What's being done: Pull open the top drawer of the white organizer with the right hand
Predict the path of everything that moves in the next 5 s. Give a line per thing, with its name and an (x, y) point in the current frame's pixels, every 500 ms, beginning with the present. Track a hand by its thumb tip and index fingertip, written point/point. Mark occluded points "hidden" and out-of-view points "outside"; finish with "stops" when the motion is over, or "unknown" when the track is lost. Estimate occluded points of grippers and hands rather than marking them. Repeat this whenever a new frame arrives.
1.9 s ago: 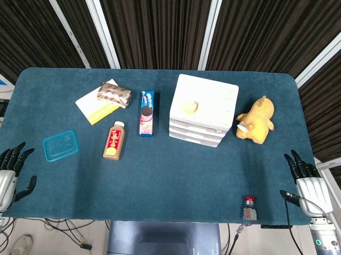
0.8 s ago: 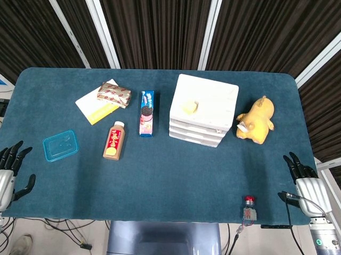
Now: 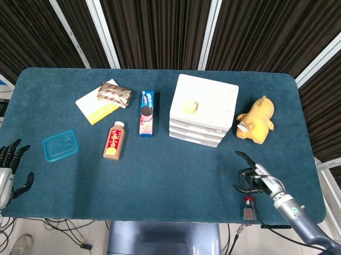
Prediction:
clear plastic top drawer: (202, 108) (202, 108) (202, 108) (202, 108) (202, 108) (202, 108) (202, 108) (202, 108) (201, 108) (201, 111) (200, 114)
right robot hand: (234, 186)/(235, 151) (208, 173)/(210, 141) (196, 163)/(201, 132) (187, 159)/(192, 130) (187, 155)/(192, 127) (185, 153)/(189, 126) (186, 151)/(188, 126) (186, 150)/(187, 126) (186, 152)/(186, 128) (185, 154)/(185, 130) (186, 157)/(184, 133)

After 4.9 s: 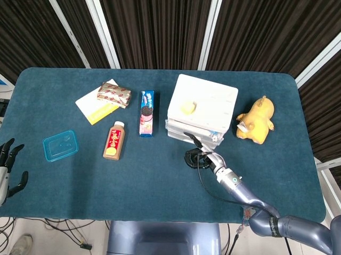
clear plastic top drawer: (200, 114) (199, 116) (199, 117) (199, 117) (199, 117) (199, 117) (199, 117) (199, 117) (199, 117) (199, 120) (198, 124)
right robot hand: (185, 157)/(184, 133) (186, 160)/(184, 135) (187, 161)/(184, 137) (189, 163)/(186, 138) (193, 167)/(190, 142) (201, 169)/(195, 144) (209, 159)/(201, 135) (206, 155)/(197, 132) (202, 155)/(192, 134) (200, 155)/(189, 137) (200, 157)/(189, 141)

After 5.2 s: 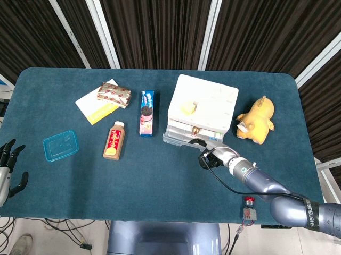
clear plastic top drawer: (198, 125) (197, 128) (196, 131) (195, 133) stops
small golden bell: (196, 130) (195, 133) (194, 135) (194, 138) stops
right robot hand: (200, 158)/(189, 142) (200, 161)/(188, 146) (199, 164)/(187, 150) (199, 165)/(187, 152) (199, 165)/(187, 152) (198, 166)/(189, 146) (206, 161)/(193, 132) (204, 155)/(189, 127) (198, 153)/(183, 127) (195, 155)/(180, 131) (194, 156)/(179, 132)

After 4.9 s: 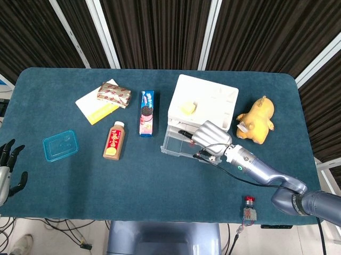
right robot hand: (193, 156)/(178, 132) (194, 156)/(180, 133) (194, 157)/(181, 135) (195, 155)/(184, 135) (195, 153)/(186, 135) (194, 151)/(185, 134) (192, 149)/(183, 133) (191, 148)/(183, 134) (191, 147)/(183, 135) stops

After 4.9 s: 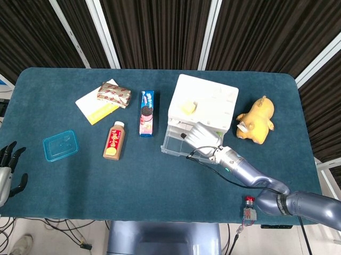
right robot hand: (191, 147)/(182, 137) (191, 146)/(182, 137) (191, 145)/(183, 137) (191, 144)/(184, 137) (191, 143)/(185, 137) (192, 144)/(186, 138) (193, 143)/(187, 137) (210, 139)/(203, 132) (237, 139)/(231, 132) (243, 155)/(237, 149) (231, 165)/(225, 159)

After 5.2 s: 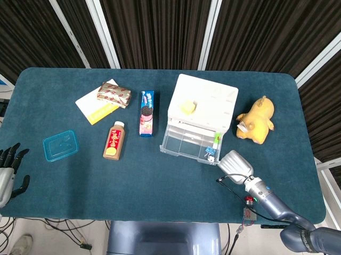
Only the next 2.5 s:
right robot hand: (226, 169)/(220, 163) (220, 170)/(214, 165) (221, 171)/(215, 165) (220, 174)/(215, 165) (221, 174)/(217, 158) (254, 164)/(253, 145)

